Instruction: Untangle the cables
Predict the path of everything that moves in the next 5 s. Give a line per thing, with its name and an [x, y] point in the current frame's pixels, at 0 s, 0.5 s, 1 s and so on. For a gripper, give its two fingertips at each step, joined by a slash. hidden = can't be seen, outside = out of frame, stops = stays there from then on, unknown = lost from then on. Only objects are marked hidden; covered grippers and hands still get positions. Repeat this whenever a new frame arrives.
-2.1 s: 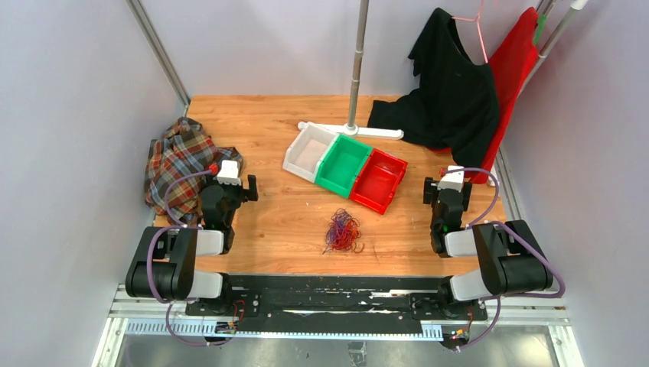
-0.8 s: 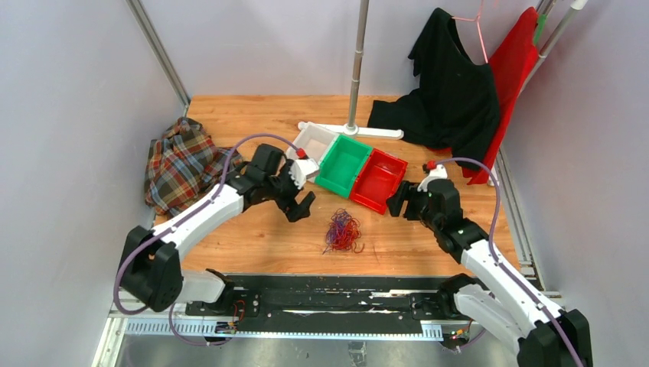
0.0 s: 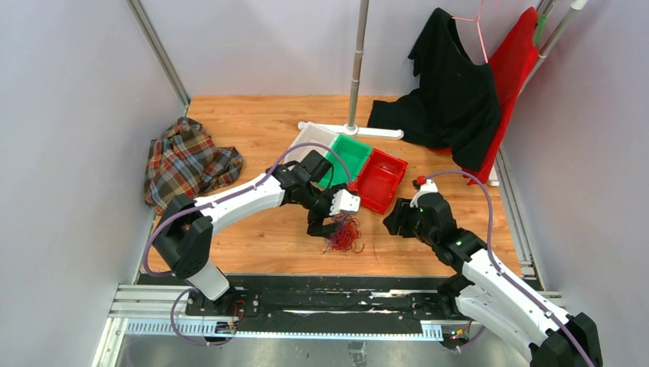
tangled cable bundle: [343, 232] [343, 234] [340, 235] [331, 234] [323, 232] [321, 234] [321, 236] [321, 239] [320, 243] stops
thin red cable: [344, 233] [344, 234] [342, 233] [333, 232] [325, 230] [319, 216] [313, 190] [307, 163] [286, 136] [264, 117] [228, 80]
thin red cable: [345, 235] [345, 236] [342, 236] [333, 235] [325, 233] [324, 234] [325, 234] [325, 235] [326, 240] stops
robot's left gripper: [338, 212]/[333, 238] [340, 227]/[339, 231] [336, 224]/[336, 224] [325, 211]/[325, 211] [321, 207]/[321, 207] [318, 206]/[318, 207] [311, 178]/[311, 178] [286, 124]/[286, 124] [247, 64]/[247, 65] [197, 12]/[197, 12] outside
robot's right gripper: [385, 220]/[398, 220] [388, 221]/[394, 221] [383, 217]/[392, 217] [349, 221]/[364, 212] [326, 211]/[341, 199] [310, 202]/[327, 193] [317, 217]/[333, 209] [328, 222]/[343, 216] [334, 227]/[349, 221] [340, 229]/[355, 223] [350, 237]/[359, 233]

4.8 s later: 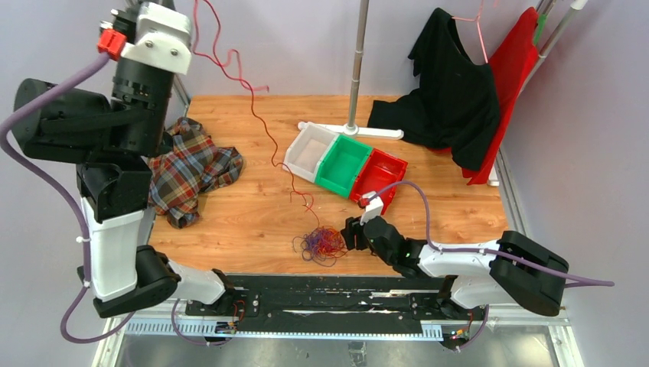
thin red cable: [256, 109] [200, 50] [178, 55] [304, 131] [275, 149] [304, 152] [284, 173] [290, 169] [299, 165] [300, 172] [301, 178]
white plastic bin: [310, 152] [310, 152] [310, 152] [310, 152] [310, 152] [300, 175] stops
green plastic bin: [343, 165] [343, 165] [343, 165] [343, 165] [343, 165] [339, 176] stops
robot's left gripper: outside outside outside [265, 69]/[265, 69] [273, 86]/[273, 86] [270, 90]/[271, 90] [284, 110]/[284, 111] [287, 103]/[287, 103] [289, 103]/[289, 103] [287, 121]/[287, 121] [289, 156]/[289, 156]
robot's right gripper: [342, 230]/[356, 224] [350, 236]/[356, 233] [326, 198]/[346, 187] [355, 176]/[377, 171] [356, 170]/[375, 168] [355, 173]/[361, 172] [355, 178]/[361, 178] [355, 178]/[362, 178] [356, 179]/[362, 179] [353, 183]/[367, 184] [351, 176]/[370, 177]

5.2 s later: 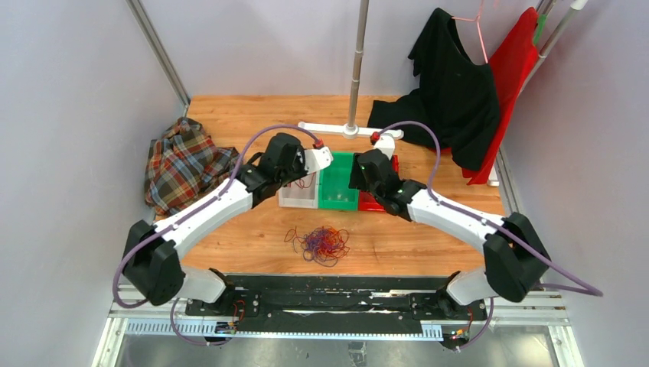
thin red cable: [301, 179] [301, 182] [301, 183] [304, 194] [305, 198] [303, 191] [301, 181] [301, 180] [303, 186] stops
robot's left gripper: [292, 163]/[292, 163] [297, 171]/[298, 173] [290, 155]/[300, 174] [295, 177]/[301, 190] [303, 190]/[307, 206] [308, 191]/[308, 191] [304, 169]/[304, 169] [300, 168]/[306, 178] [291, 157]/[304, 183] [302, 193]/[309, 220] [296, 194]/[303, 222]
robot's right gripper: [352, 174]/[370, 175] [358, 188]/[375, 188] [350, 198]/[366, 196] [347, 215]/[362, 211] [348, 215]/[363, 212] [353, 214]/[360, 213] [355, 213]/[359, 212] [355, 213]/[360, 212] [351, 223]/[363, 219] [332, 243]/[341, 238] [328, 239]/[328, 239]

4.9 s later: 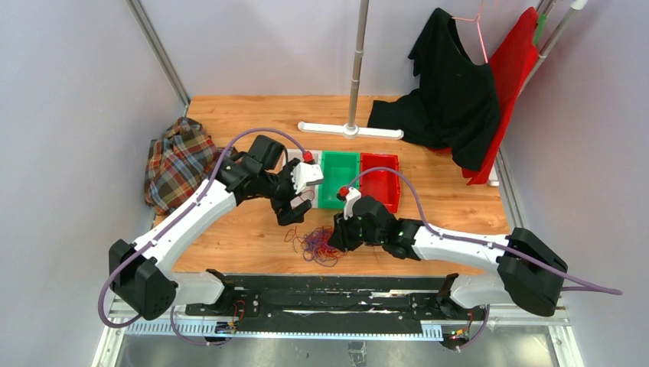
tangled cable bundle: [320, 245] [316, 244] [312, 250] [312, 249] [310, 243] [307, 237] [306, 233] [308, 237] stops
thin red cable: [320, 243] [316, 242] [312, 248] [310, 246] [307, 238] [302, 231] [303, 226] [302, 229] [305, 232] [309, 234] [307, 237]
robot's left gripper: [297, 192]/[304, 220] [301, 199]/[306, 227] [306, 214]/[308, 232] [309, 221]/[309, 223] [307, 215]/[307, 215] [304, 212]/[304, 212] [296, 188]/[296, 188] [266, 141]/[266, 141] [280, 200]/[286, 220] [278, 214]/[283, 236] [279, 219]/[286, 235]
robot's right gripper: [328, 242]/[332, 240] [318, 230]/[319, 230] [307, 232]/[307, 232] [306, 229]/[306, 229] [305, 224]/[312, 219] [300, 215]/[310, 210] [295, 216]/[305, 209] [317, 238]/[328, 233] [319, 235]/[329, 230] [329, 237]/[340, 232] [309, 233]/[319, 228]

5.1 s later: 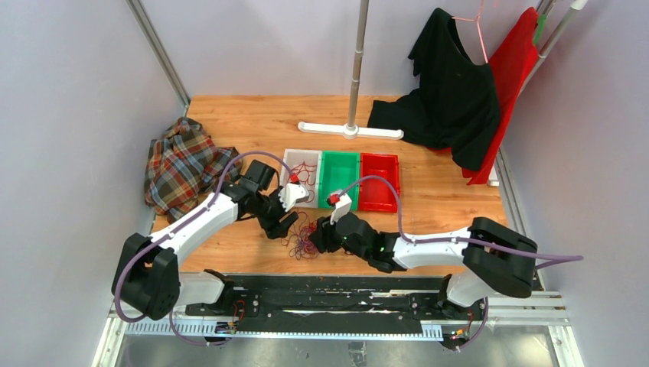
tangled cable bundle: [307, 240] [312, 242] [314, 243] [315, 244] [318, 242] [318, 245] [315, 245] [307, 240] [308, 241] [315, 247] [318, 249]
thin red cable: [306, 237] [310, 238] [313, 239] [313, 239] [313, 230] [313, 223] [305, 208] [290, 186] [282, 163] [269, 143] [271, 141]
robot's left gripper: [280, 219]/[287, 235] [286, 224]/[292, 239] [294, 234]/[296, 246] [297, 234]/[298, 238] [291, 214]/[291, 214] [287, 183]/[287, 183] [287, 164]/[287, 164] [270, 134]/[270, 134] [256, 104]/[256, 104] [226, 50]/[226, 50] [224, 40]/[224, 40]
robot's right gripper: [310, 236]/[320, 231] [321, 245]/[328, 242] [323, 245]/[330, 242] [326, 244]/[332, 241] [333, 243]/[337, 241] [336, 223]/[353, 214] [296, 211]/[314, 195] [289, 210]/[303, 198] [304, 229]/[313, 223] [320, 243]/[330, 238] [315, 232]/[330, 220]

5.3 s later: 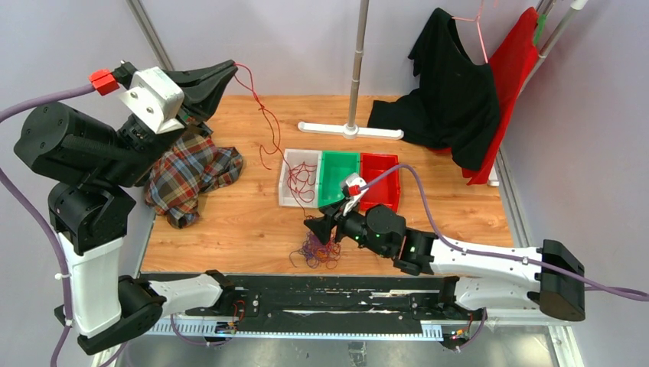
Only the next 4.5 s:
tangled cable bundle: [318, 250] [320, 251] [319, 248] [316, 246] [313, 246] [299, 243] stops
thin red cable: [276, 144] [286, 161] [297, 209] [300, 248] [298, 251] [289, 246] [287, 246] [290, 249] stops
robot's left gripper: [238, 62]/[238, 62] [243, 82]/[243, 82] [257, 170]/[263, 180] [274, 206]/[281, 233] [278, 205]/[286, 225] [287, 209]/[287, 209] [287, 211]/[287, 211] [285, 217]/[285, 217] stops
robot's right gripper: [305, 220]/[318, 208] [303, 219]/[306, 216] [311, 215]/[311, 214] [293, 215]/[293, 214] [286, 216]/[286, 216] [298, 220]/[312, 206] [292, 217]/[304, 206] [294, 210]/[297, 207] [288, 213]/[295, 207] [299, 214]/[308, 206]

